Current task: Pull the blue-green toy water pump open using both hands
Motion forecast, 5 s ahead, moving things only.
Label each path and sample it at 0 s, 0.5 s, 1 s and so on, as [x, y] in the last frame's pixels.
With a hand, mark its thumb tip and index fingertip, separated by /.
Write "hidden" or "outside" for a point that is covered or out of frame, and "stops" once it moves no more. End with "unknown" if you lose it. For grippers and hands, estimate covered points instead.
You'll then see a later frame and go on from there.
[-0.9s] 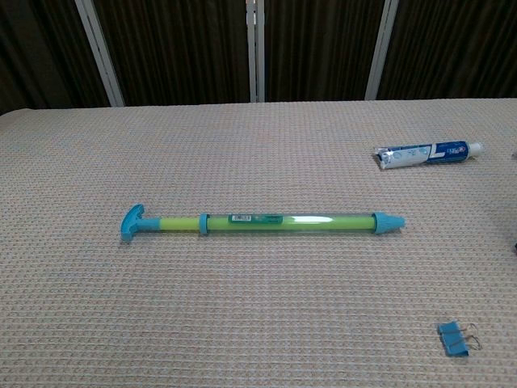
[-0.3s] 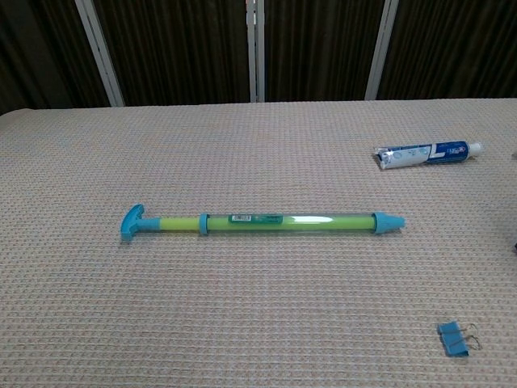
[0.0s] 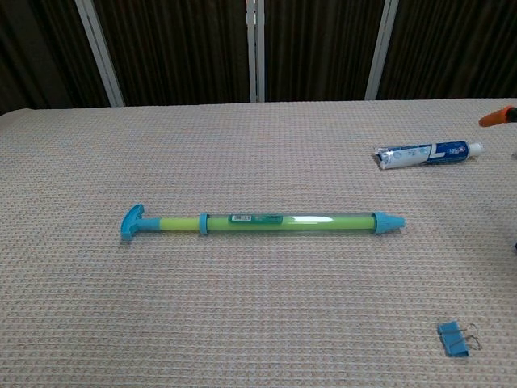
blue-green toy water pump: [263, 223] [263, 223] [263, 223] [262, 224] [259, 226] [258, 226] [256, 231] [253, 233] [252, 234] [252, 234] [254, 227]
left robot hand: outside outside outside outside outside [15, 230]/[58, 143] [96, 231]/[123, 188] [132, 238]/[150, 216] [137, 245]/[149, 227] [138, 242]/[147, 228] [132, 239]/[141, 224]
right robot hand: [515, 202]/[481, 123] [397, 234]/[360, 183] [372, 239]/[347, 203] [351, 241]/[332, 211] [336, 238]/[326, 217] [338, 238]/[329, 217] [337, 242]/[326, 221] [334, 244]/[325, 224] [332, 245]/[324, 225] [334, 244]/[326, 224] [343, 236]/[334, 217]

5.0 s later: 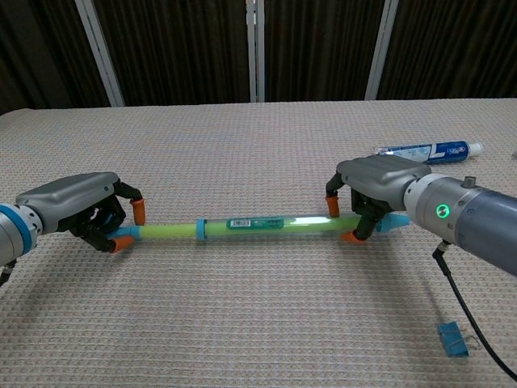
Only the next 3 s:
blue-green toy water pump: [254, 227] [258, 211] [260, 200] [265, 192] [269, 188] [269, 192] [248, 213]
left robot hand: [132, 239]/[141, 224] [107, 224]/[111, 211] [82, 222]/[86, 209] [69, 221]/[74, 209] [63, 220]/[66, 207] [64, 221]/[67, 209] [20, 203]/[40, 113]
right robot hand: [343, 236]/[334, 217] [369, 218]/[362, 201] [400, 199]/[393, 182] [422, 187]/[414, 170] [435, 178]/[430, 160] [438, 184]/[431, 167] [479, 175]/[443, 86]

